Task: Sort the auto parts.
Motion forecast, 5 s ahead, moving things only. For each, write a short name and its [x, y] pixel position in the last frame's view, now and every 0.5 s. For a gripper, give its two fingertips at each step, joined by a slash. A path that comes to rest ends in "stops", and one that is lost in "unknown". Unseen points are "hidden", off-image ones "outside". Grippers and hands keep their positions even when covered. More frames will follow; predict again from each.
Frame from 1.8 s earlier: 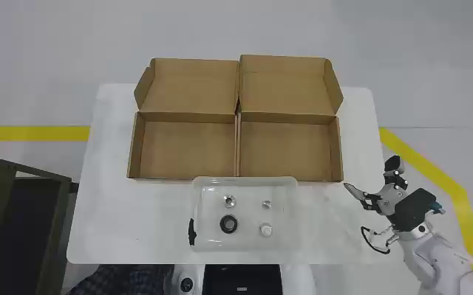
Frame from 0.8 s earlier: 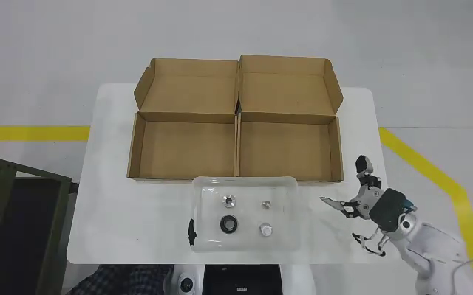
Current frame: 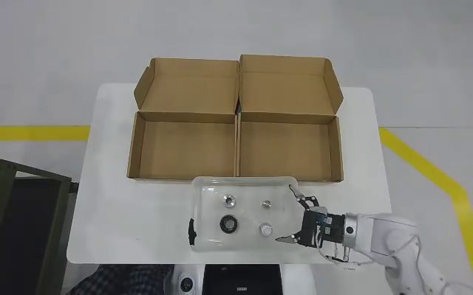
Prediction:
white plastic bottle: [265, 229] [265, 229] [265, 229] [266, 229] [265, 226] [263, 226] [266, 205] [271, 180] [276, 164] [276, 149] [261, 141]
robot's right gripper: [276, 242]/[286, 188] [272, 247]/[278, 193] [268, 245]/[273, 195] [265, 243]/[268, 202] [261, 236]/[262, 214] [258, 235]/[258, 220] [259, 219]/[260, 203] [268, 184]/[272, 168] [278, 163]/[283, 148] [271, 155]/[277, 141] [254, 145]/[260, 133]

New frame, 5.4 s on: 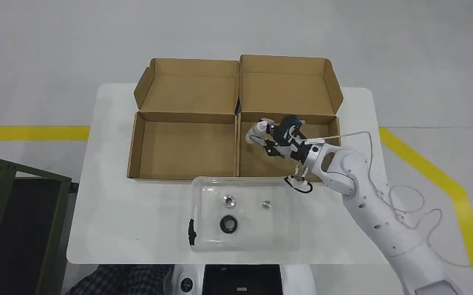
robot's right gripper: [251, 136]/[257, 125] [249, 136]/[255, 127] [245, 145]/[264, 116] [248, 163]/[270, 119] [254, 201]/[270, 151] [258, 238]/[264, 185] [260, 239]/[265, 188] [261, 229]/[267, 189] [261, 216]/[264, 193] [262, 207]/[263, 201] [256, 208]/[257, 202]

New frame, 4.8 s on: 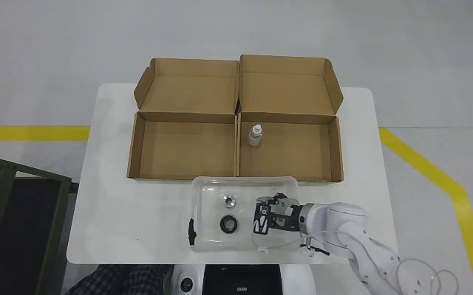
small silver-capped vial: [262, 204] [252, 204] [252, 176] [275, 159] [272, 159] [276, 151] [279, 144] [276, 142] [273, 140] hidden [272, 139]
robot's right gripper: [259, 208]/[260, 202] [249, 207]/[250, 200] [253, 180]/[256, 172] [277, 163]/[280, 155] [273, 162]/[276, 154] [278, 154]/[281, 148] [274, 144]/[277, 139] [268, 142]/[270, 137] [268, 141]/[270, 136] [262, 149]/[276, 124] [256, 177]/[270, 140]

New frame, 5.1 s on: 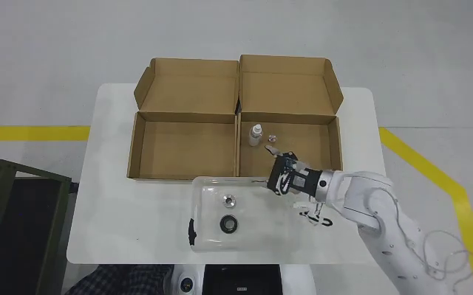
silver metal bushing: [229, 201] [229, 201] [229, 201] [229, 201] [229, 201] [229, 201] [227, 201] [227, 199] [230, 192] [253, 178] [269, 166]
robot's right gripper: [253, 185]/[266, 147] [240, 220]/[246, 178] [234, 220]/[237, 188] [233, 212]/[235, 187] [230, 212]/[231, 188] [226, 213]/[227, 189] [225, 208]/[225, 194] [221, 208]/[222, 194] [225, 200]/[227, 183] [252, 177]/[256, 159] [262, 174]/[267, 156]

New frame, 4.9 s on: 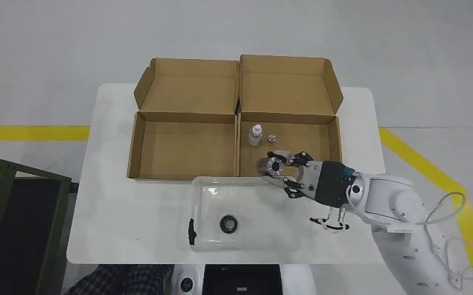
silver metal bushing: [271, 167] [262, 165] [253, 163] [245, 161] [234, 149] [222, 137] [215, 130] [215, 131] hidden hidden hidden
robot's right gripper: [261, 175]/[267, 156] [262, 174]/[267, 156] [262, 174]/[267, 156] [237, 169]/[241, 152] [215, 154]/[219, 138] [209, 138]/[215, 124] [208, 134]/[214, 122] [208, 137]/[214, 125] [209, 140]/[214, 129] [209, 144]/[215, 129] [196, 142]/[204, 121]

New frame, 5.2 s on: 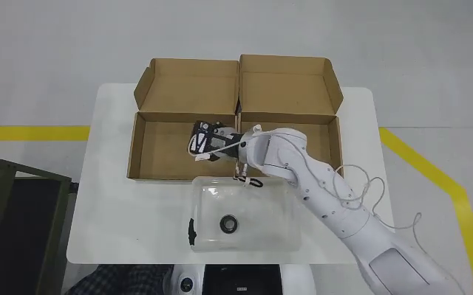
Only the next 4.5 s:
black ring-shaped part: [228, 224] [228, 224] [228, 224] [228, 224] [228, 224] [226, 223] [224, 222] [222, 219] [222, 210] [226, 195]
robot's right gripper: [191, 150]/[198, 125] [197, 190]/[201, 153] [218, 220]/[217, 183] [227, 238]/[224, 201] [231, 245]/[225, 207] [228, 239]/[223, 205] [223, 236]/[219, 214] [219, 232]/[216, 209] [218, 225]/[217, 199] [220, 210]/[222, 182]

